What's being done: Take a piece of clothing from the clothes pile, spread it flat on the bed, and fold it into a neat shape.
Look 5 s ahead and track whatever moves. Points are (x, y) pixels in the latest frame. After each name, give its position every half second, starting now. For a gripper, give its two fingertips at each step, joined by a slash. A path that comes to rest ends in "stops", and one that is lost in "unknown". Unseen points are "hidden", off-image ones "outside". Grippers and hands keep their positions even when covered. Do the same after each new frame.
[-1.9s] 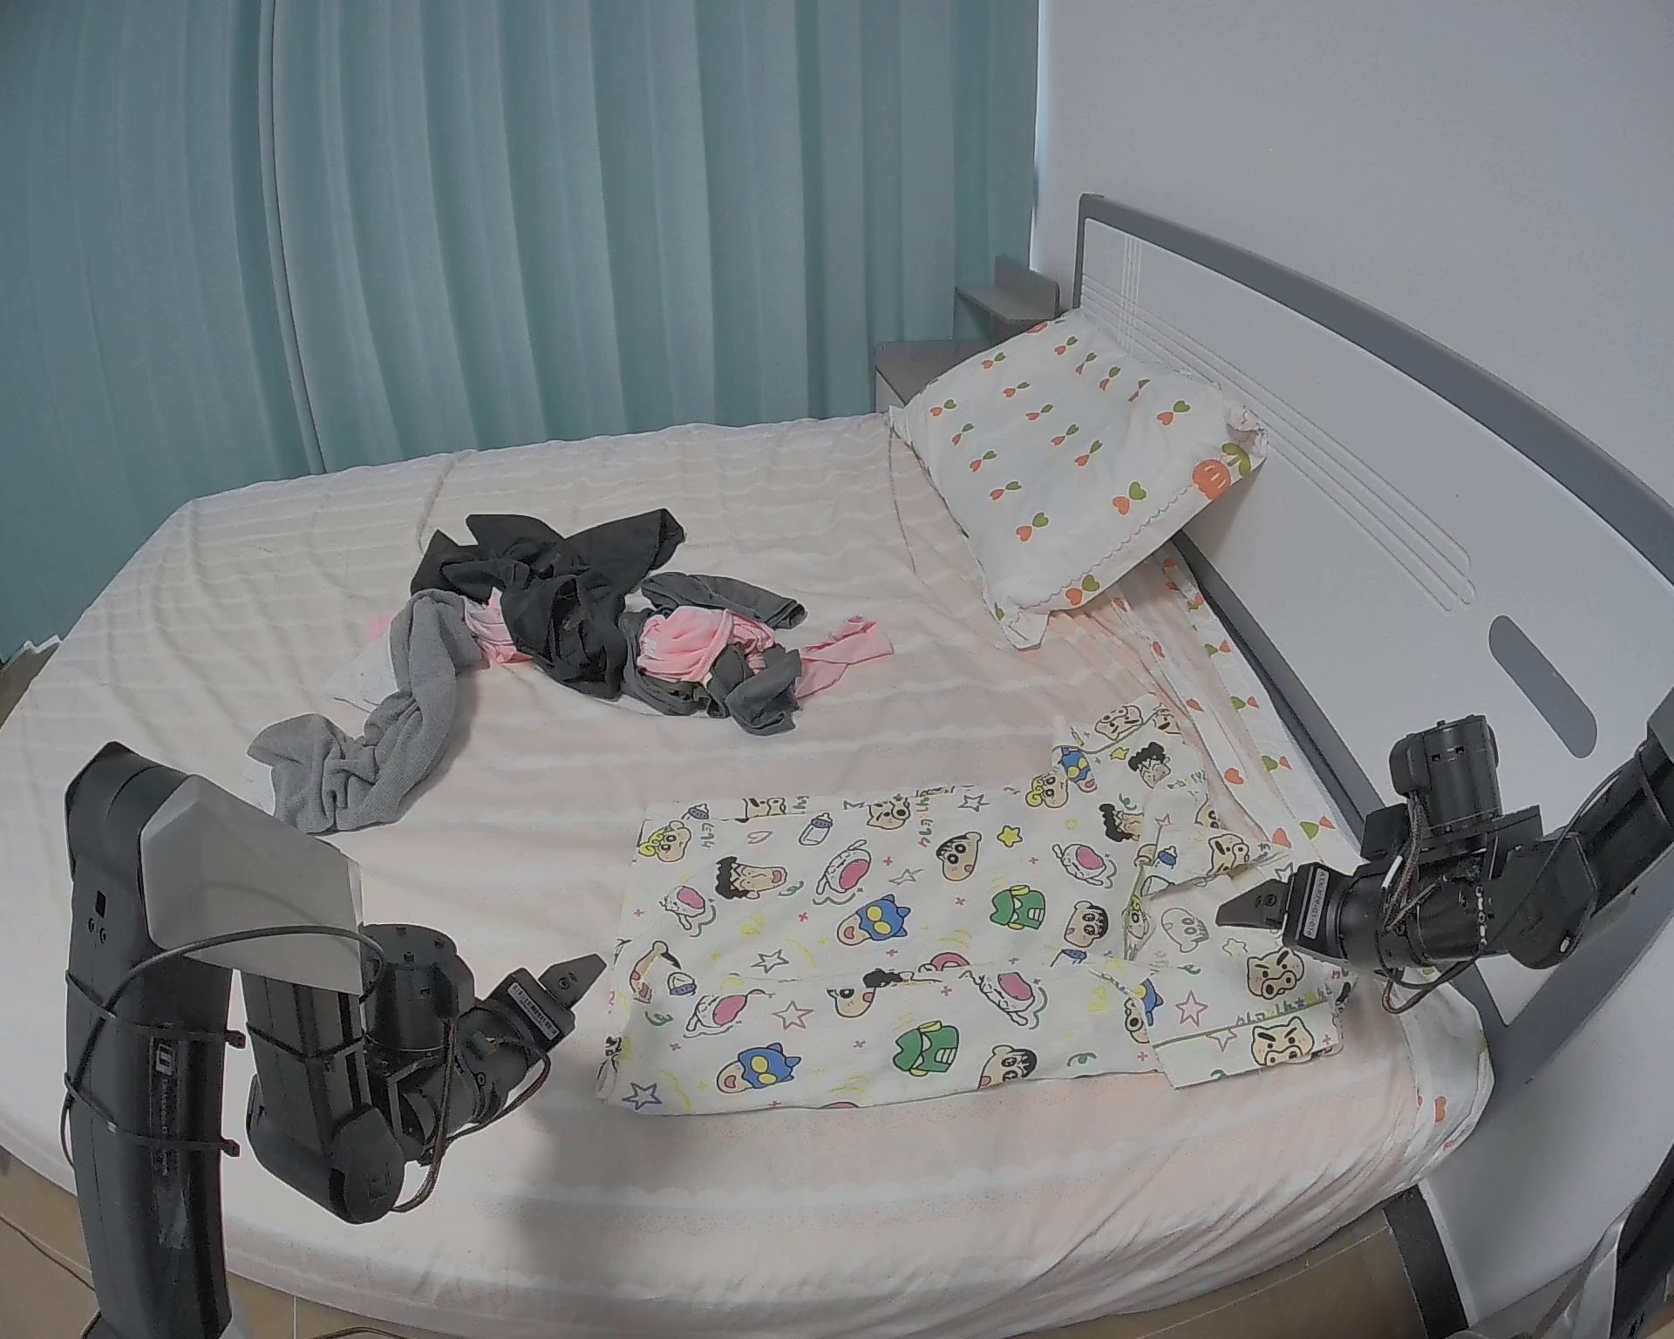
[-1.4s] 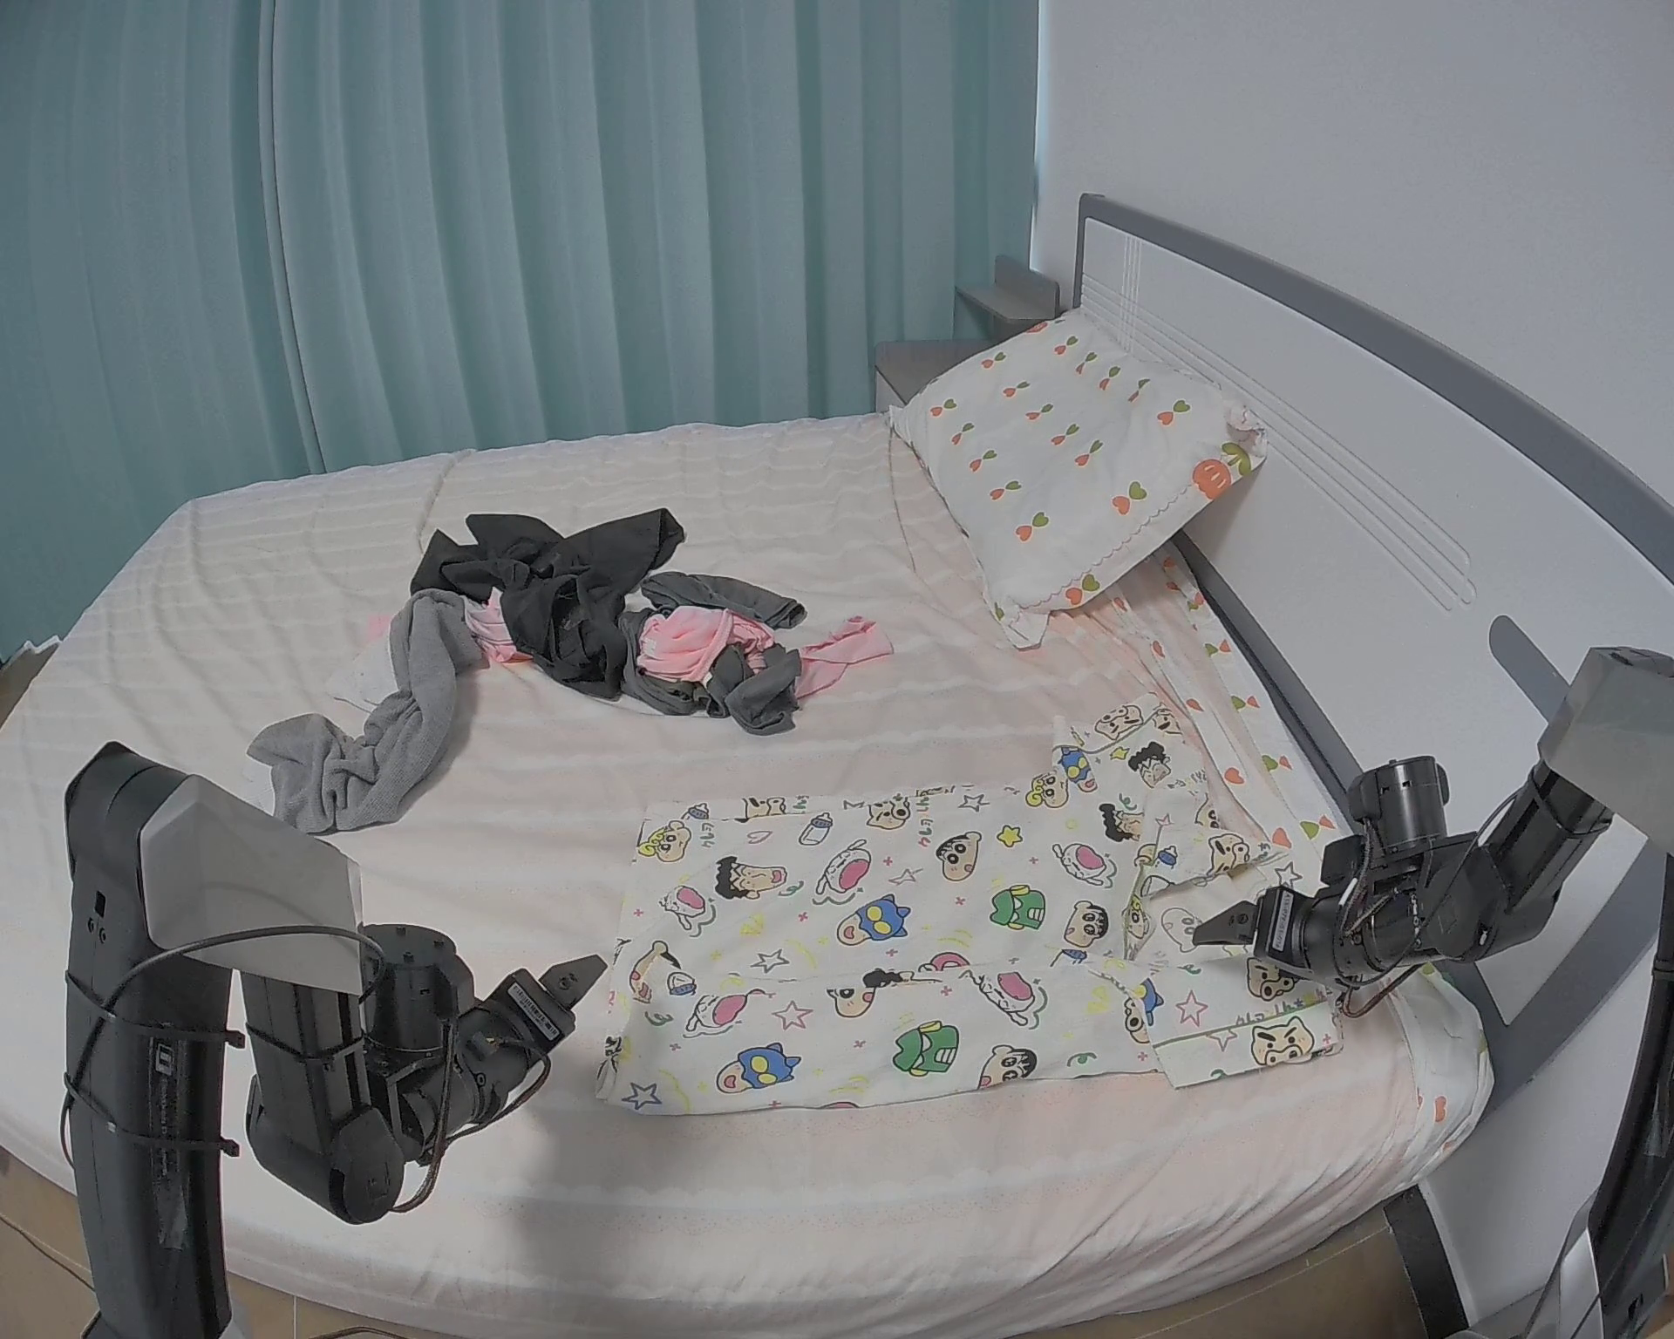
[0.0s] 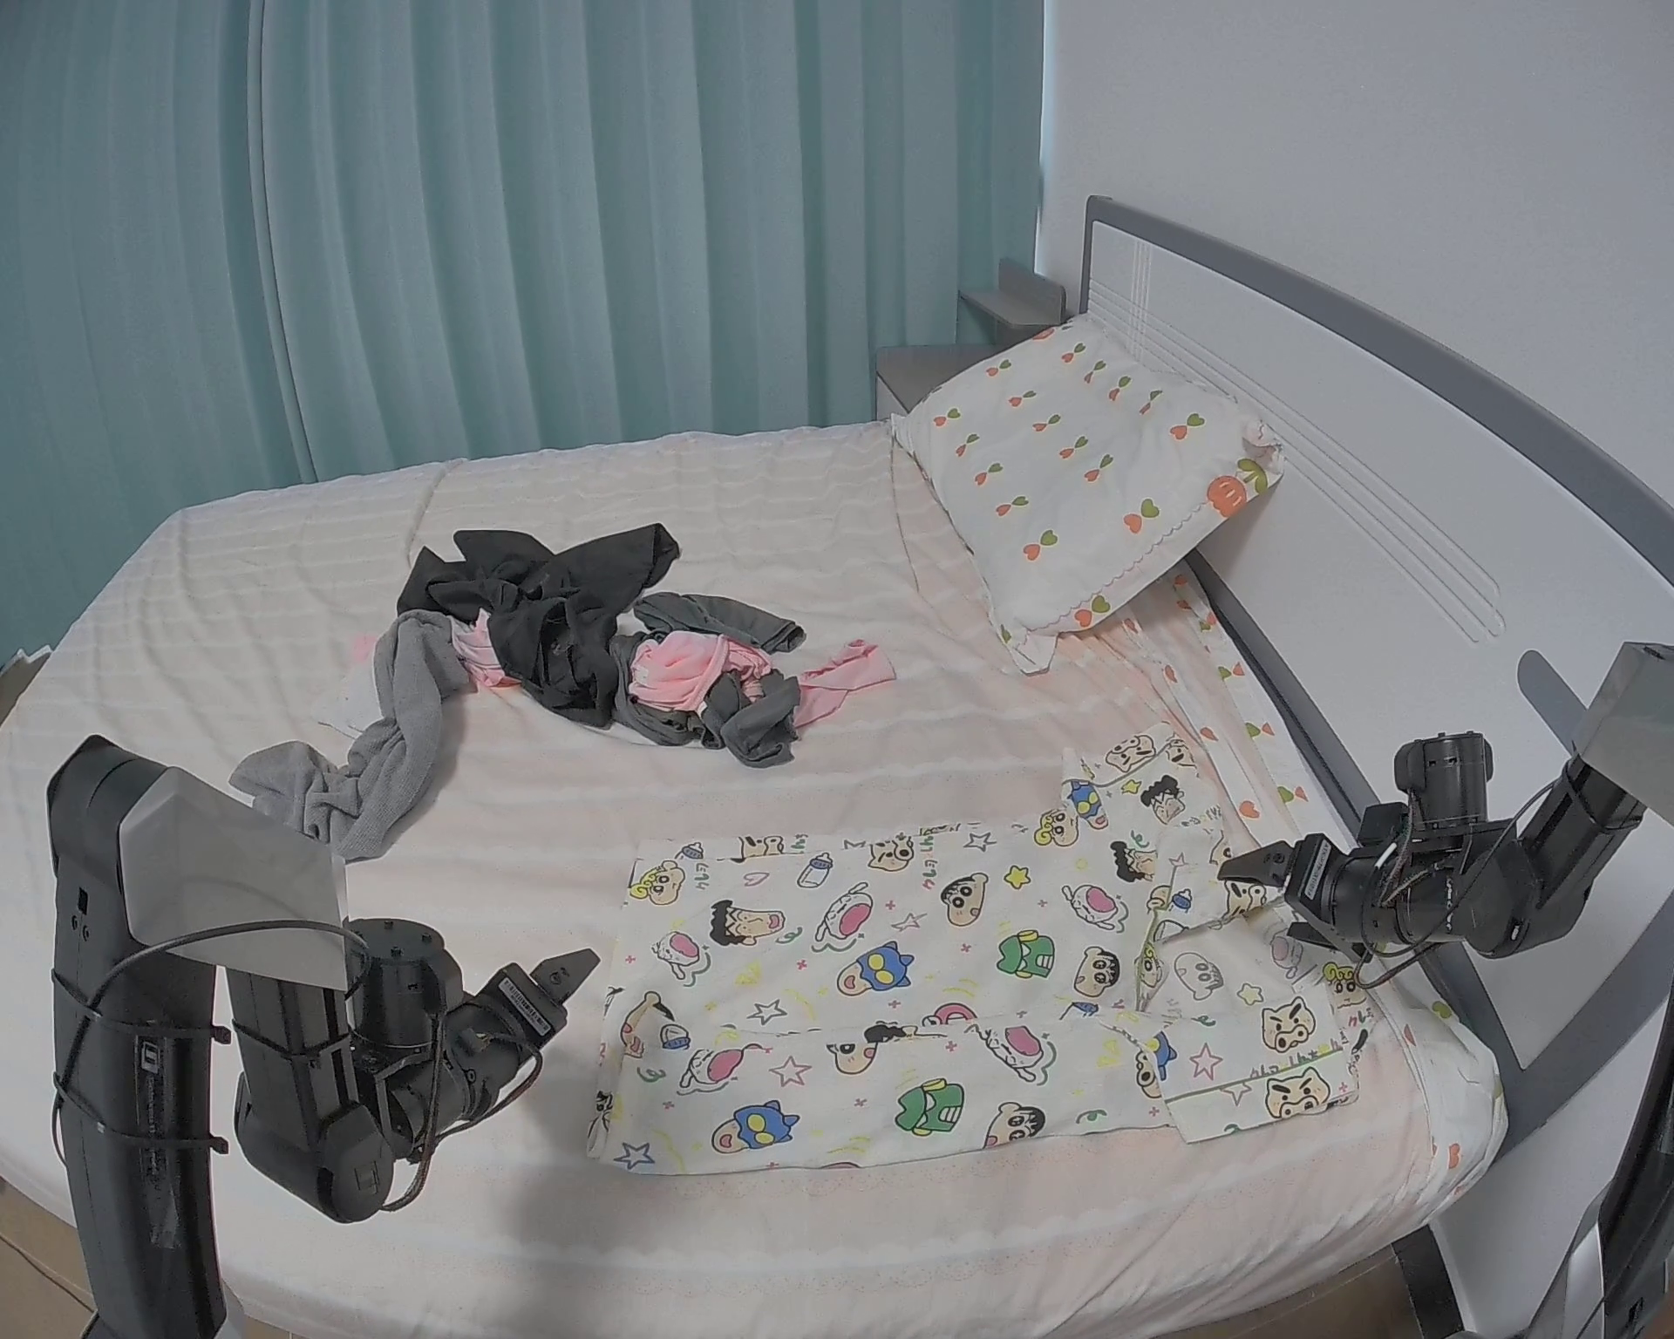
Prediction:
robot's left gripper: (521, 1029)/(590, 960) (538, 968)/(620, 921) (594, 917)/(675, 877) (606, 903)/(687, 866) (617, 902)/(698, 866) (618, 911)/(699, 875) (644, 907)/(689, 886) (640, 873)/(643, 872) (595, 847)/(598, 846) stops
robot's right gripper: (1223, 874)/(1290, 929) (1216, 873)/(1283, 926) (1199, 870)/(1266, 915) (1192, 886)/(1260, 929) (1191, 889)/(1259, 932) (1190, 889)/(1258, 931) (1185, 893)/(1254, 934) (1185, 872)/(1253, 913) (1186, 879)/(1254, 919) (1185, 840)/(1257, 877) (1170, 758)/(1245, 792)

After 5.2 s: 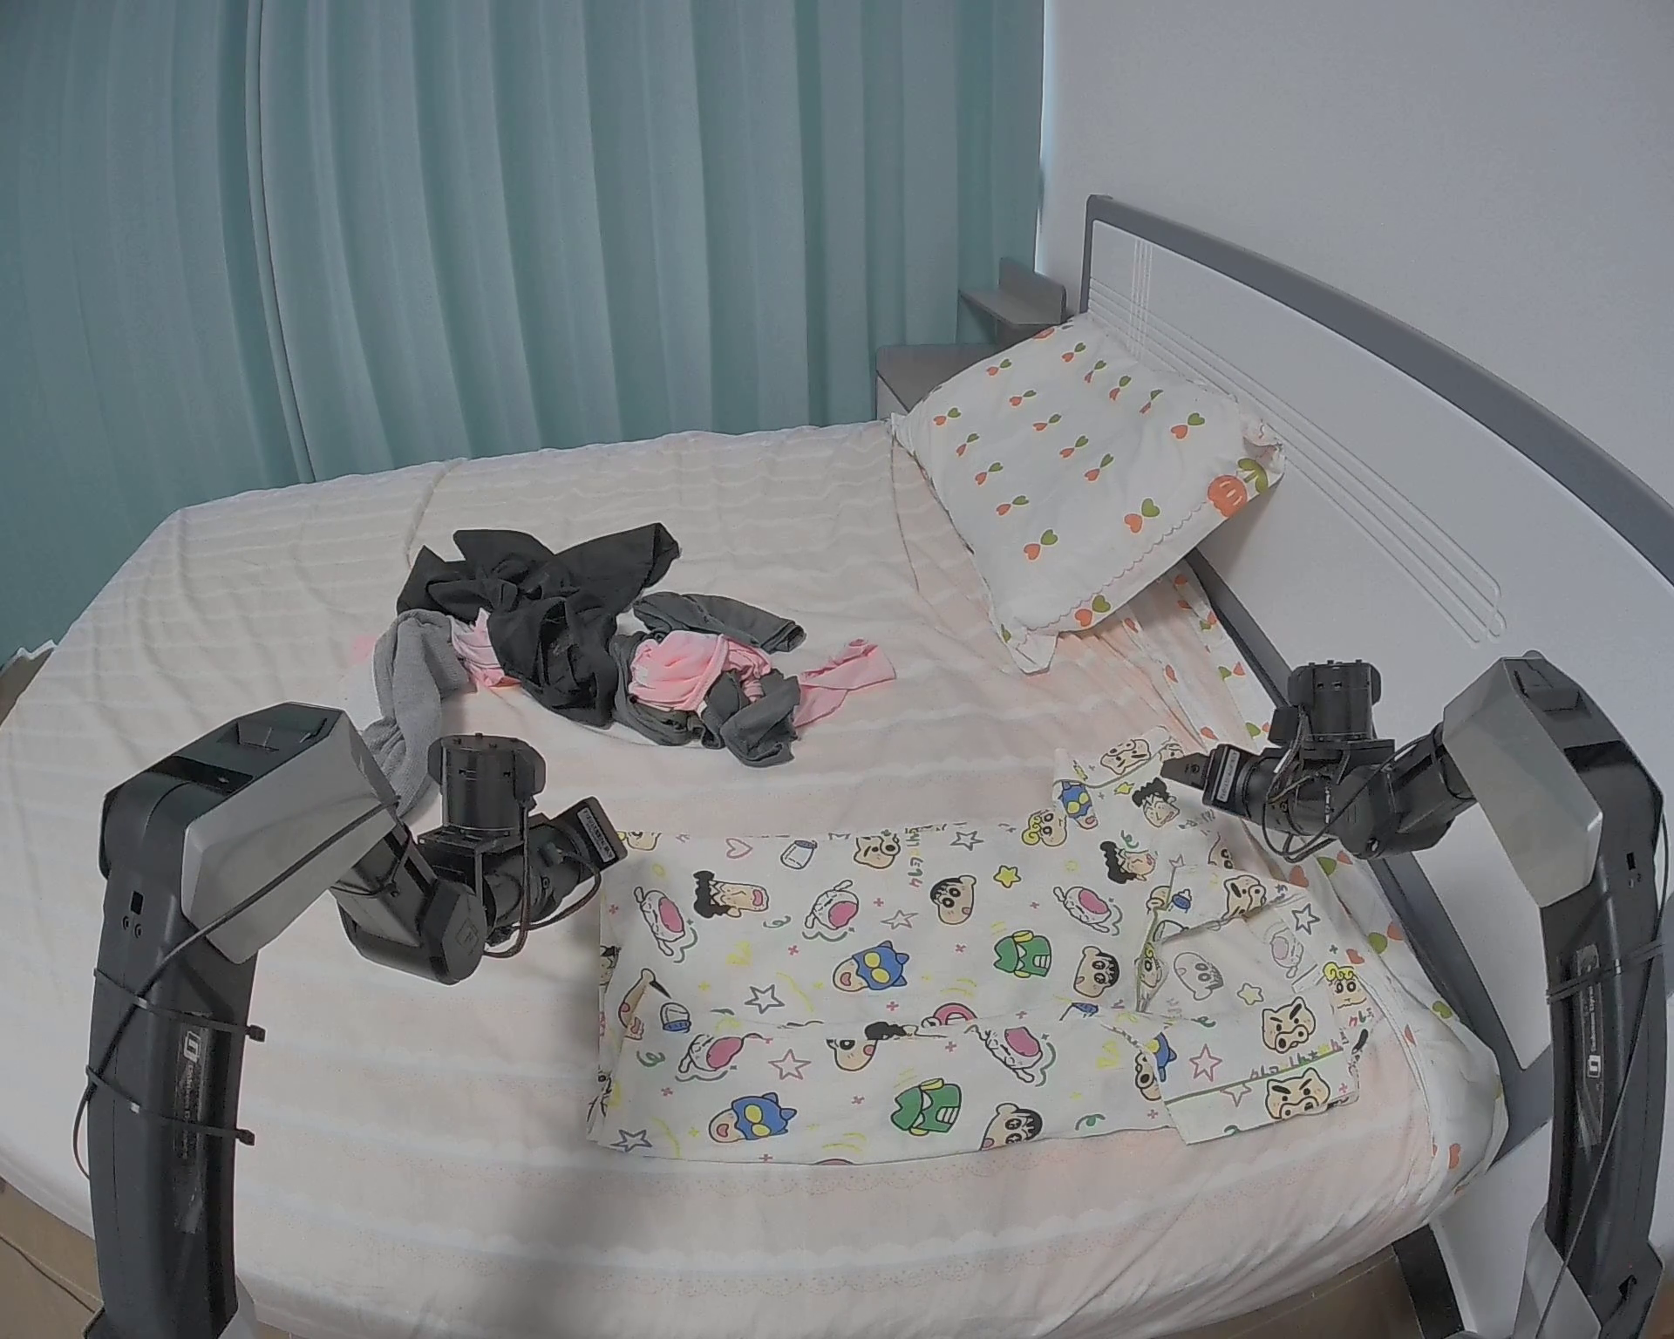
white cartoon-print pajama shirt: (976, 975) (976, 975) (976, 975) (977, 971) (979, 968) (981, 975) (983, 992) (983, 1010) (983, 1029) stops
robot's left gripper: (601, 840)/(604, 838) (606, 845)/(609, 843) (606, 845)/(609, 843) (607, 830)/(610, 828) (607, 807)/(611, 805) (604, 813)/(608, 811) (604, 843)/(607, 841) (594, 903)/(598, 901) (592, 961)/(595, 960) (591, 991)/(602, 988) (528, 1014)/(625, 982)
robot's right gripper: (1163, 781)/(1240, 807) (1147, 780)/(1223, 802) (1162, 804)/(1169, 807) (1196, 763)/(1199, 764) (1208, 753)/(1211, 754) (1216, 758)/(1219, 759) (1238, 796)/(1241, 796) (1259, 874)/(1262, 873) (1261, 946)/(1264, 945) (1261, 999)/(1266, 997) (1259, 988)/(1337, 959)

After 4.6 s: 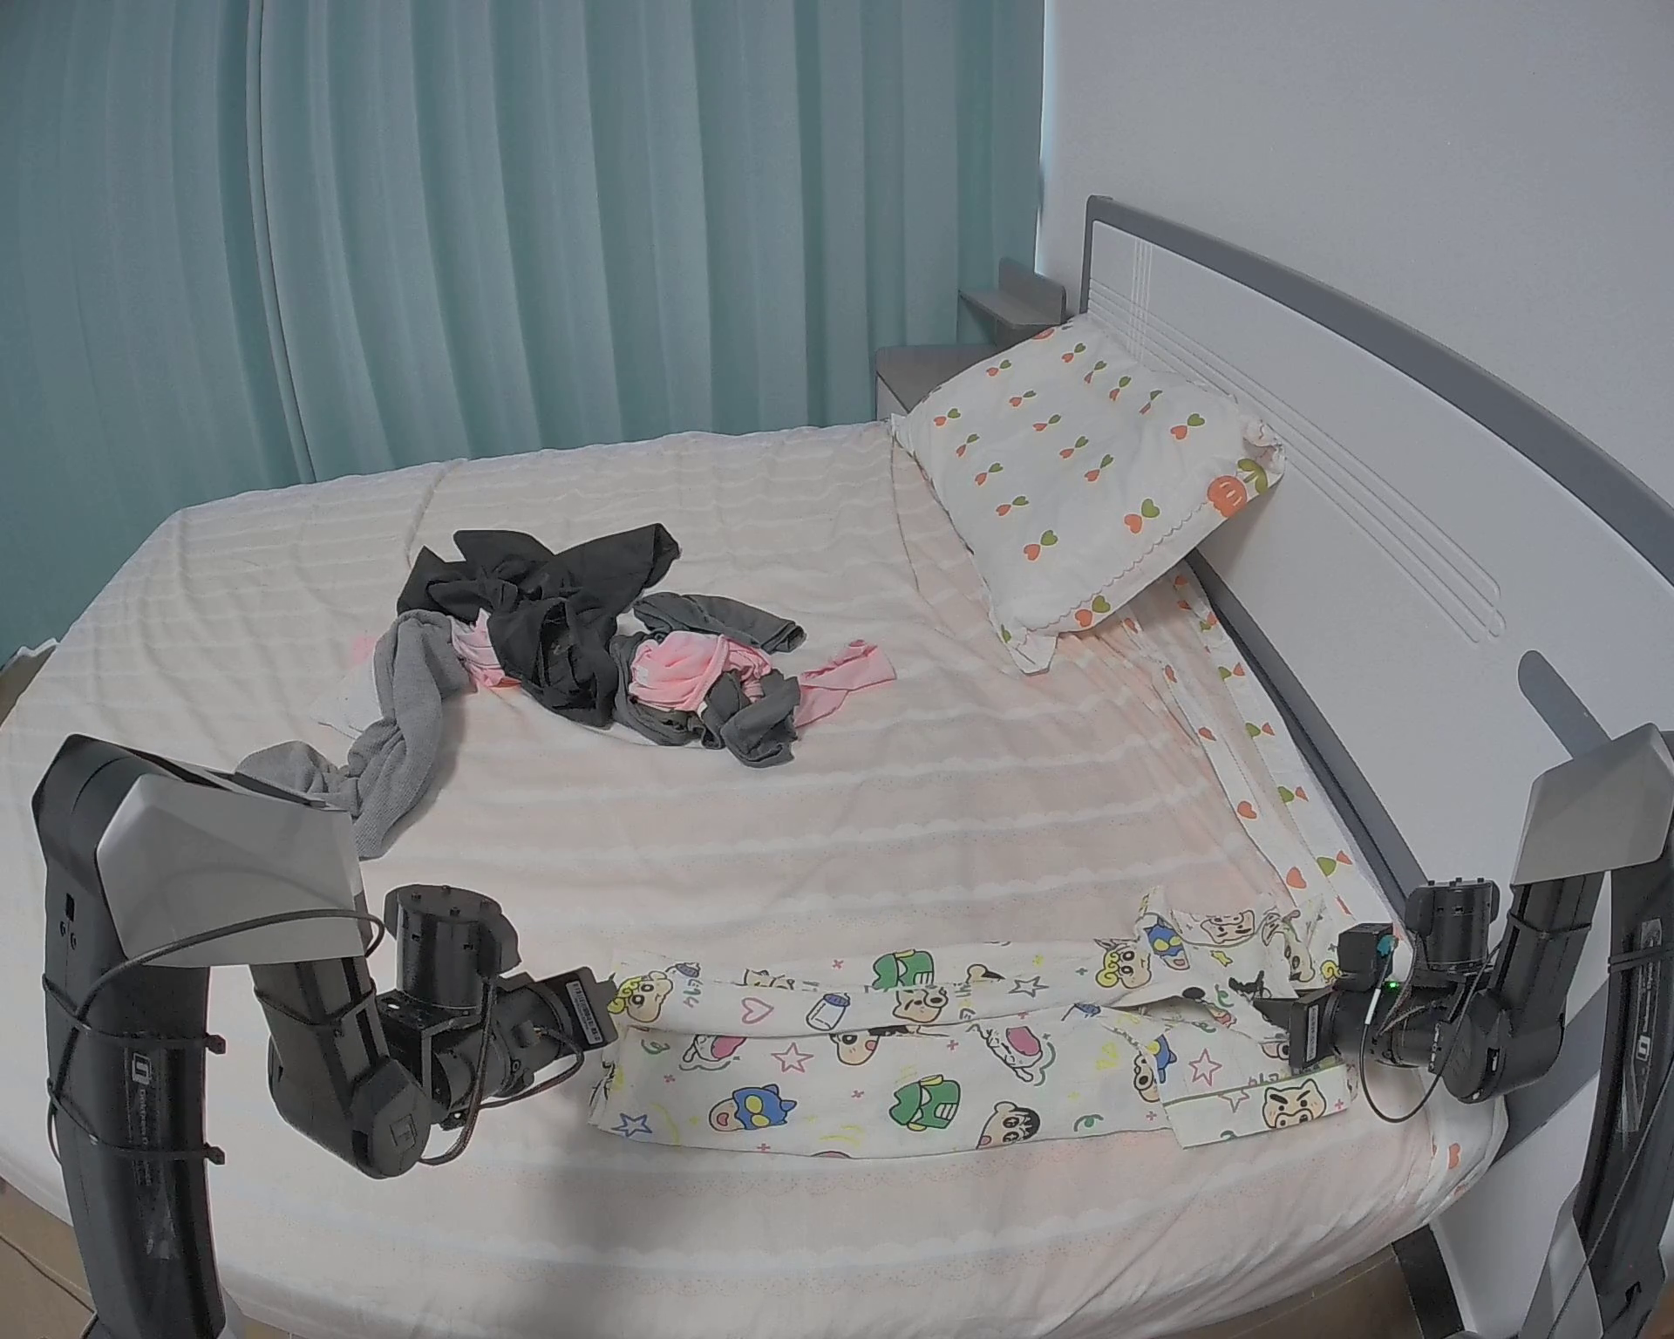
robot's left gripper: (575, 1001)/(616, 989) (517, 1004)/(609, 965) (511, 1007)/(568, 926) (516, 1045)/(572, 964) stops
robot's right gripper: (1255, 1008)/(1273, 1000) (1277, 970)/(1356, 943) (1254, 862)/(1331, 856) (1120, 869)/(1190, 890) (1082, 941)/(1153, 958) (1074, 989)/(1148, 1002) (1129, 910)/(1201, 931) (1168, 944)/(1252, 961) (1197, 956)/(1288, 970) (1229, 954)/(1324, 960) (1222, 884)/(1318, 887)

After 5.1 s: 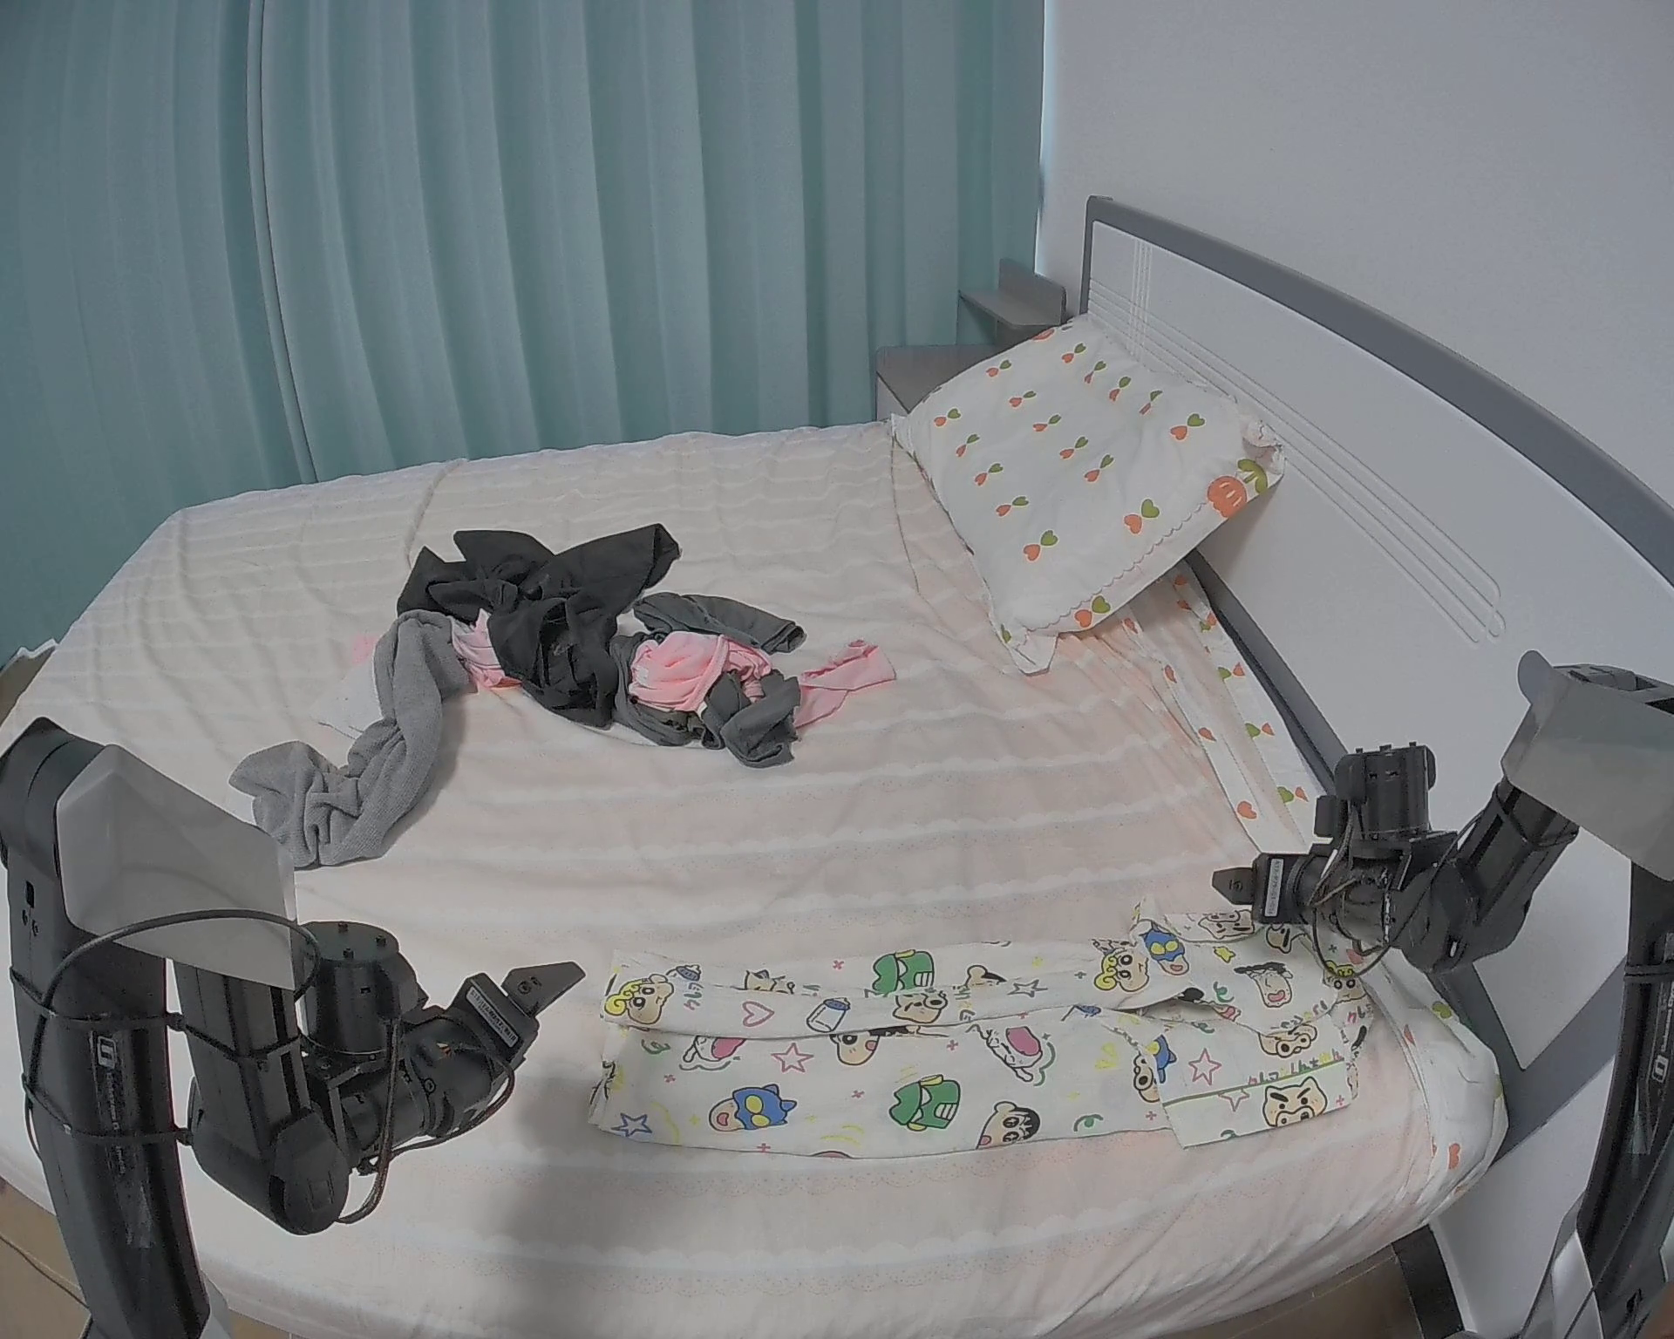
white cartoon-print pajama shirt: (983, 1041) (983, 1041) (983, 1041) (983, 1041) (984, 1040) (987, 1038) (987, 1035) (983, 1028) (980, 1020) (978, 996) (1012, 994)
robot's right gripper: (1224, 873)/(1317, 875) (1217, 909)/(1304, 903) (1207, 879)/(1292, 865) (1206, 924)/(1277, 905) (1259, 914)/(1263, 913) (1272, 901)/(1276, 900) (1287, 909)/(1291, 908) (1242, 893)/(1328, 874) (1238, 858)/(1332, 891) (1214, 876)/(1309, 920) (1194, 913)/(1292, 951)

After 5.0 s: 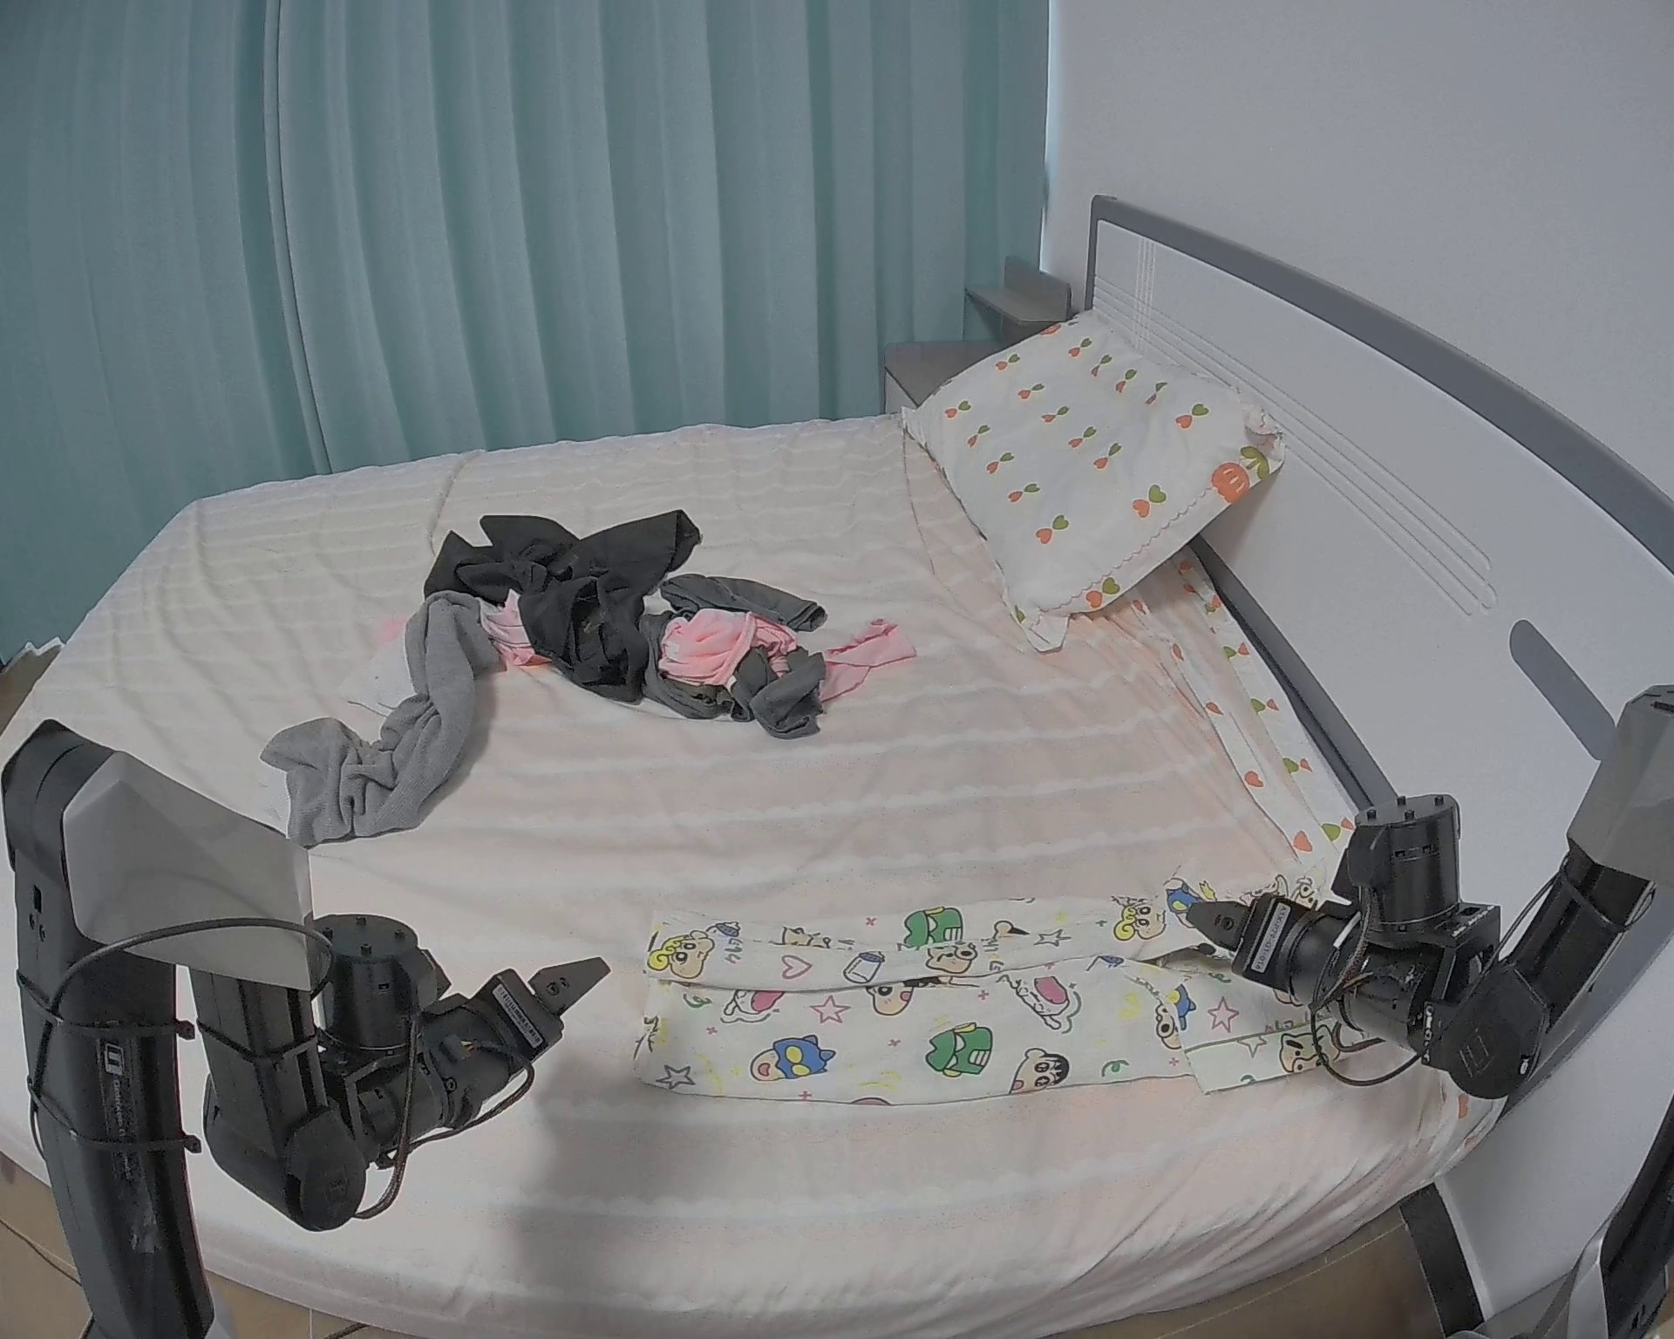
white cartoon-print pajama shirt: (1012, 994) (1064, 1009) (1064, 1009) (1064, 1009) (1064, 1009) (1062, 1008) (1051, 998) (1043, 989) stops
robot's left gripper: (528, 1028)/(600, 965) (612, 977)/(695, 924) (700, 931)/(779, 866) (709, 957)/(797, 905) (713, 974)/(799, 932) (744, 961)/(748, 959) (738, 887)/(741, 886) (746, 840)/(750, 839) (745, 806)/(749, 806) (746, 771)/(750, 770) (739, 806)/(743, 806)
robot's right gripper: (1194, 913)/(1292, 951) (1179, 920)/(1278, 956) (1166, 929)/(1266, 960) stops

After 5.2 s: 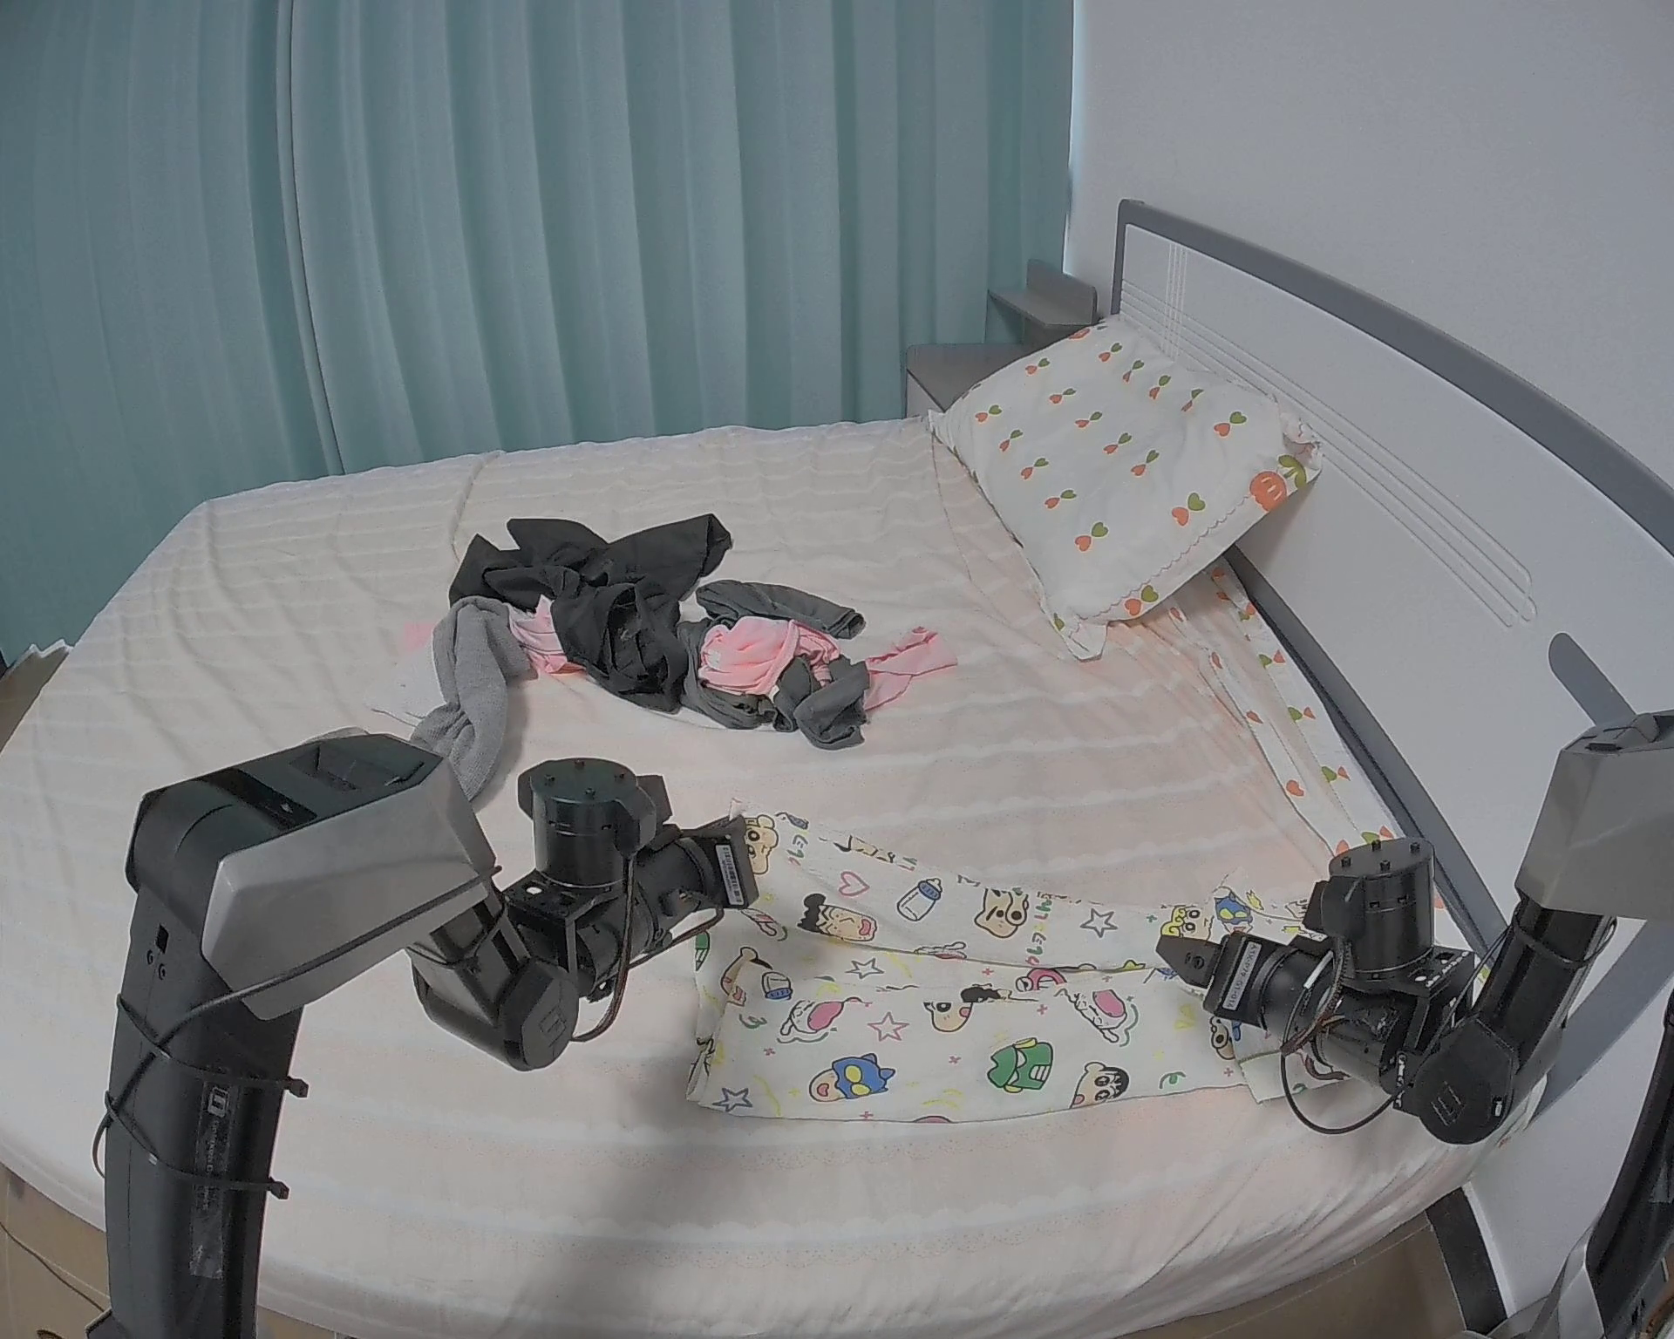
robot's left gripper: (731, 829)/(735, 829) (724, 878)/(728, 879) (715, 948)/(719, 950) (716, 999)/(721, 1001) (668, 1004)/(754, 1036) (639, 1002)/(746, 991) (653, 999)/(761, 970) (676, 1005)/(784, 978) (716, 1010)/(770, 999) (730, 1015)/(737, 1014) (685, 1013)/(692, 1011)

